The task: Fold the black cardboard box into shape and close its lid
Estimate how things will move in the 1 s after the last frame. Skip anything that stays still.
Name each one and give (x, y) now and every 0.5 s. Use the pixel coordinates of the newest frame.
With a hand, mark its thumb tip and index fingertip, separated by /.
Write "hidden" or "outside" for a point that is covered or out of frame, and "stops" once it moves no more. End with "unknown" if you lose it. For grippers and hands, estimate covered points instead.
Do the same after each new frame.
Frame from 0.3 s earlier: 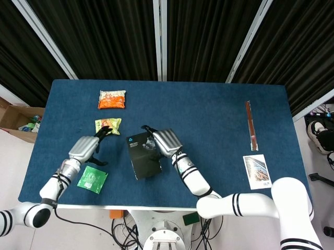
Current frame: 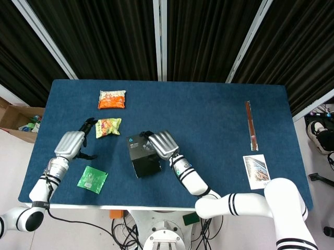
black cardboard box: (144, 155) (141, 145) (144, 149)
left robot hand: (97, 157)/(98, 121) (87, 143)/(78, 108) (74, 142)/(64, 107)
right robot hand: (150, 159)/(140, 135) (148, 154)/(140, 141) (156, 149)/(142, 139)

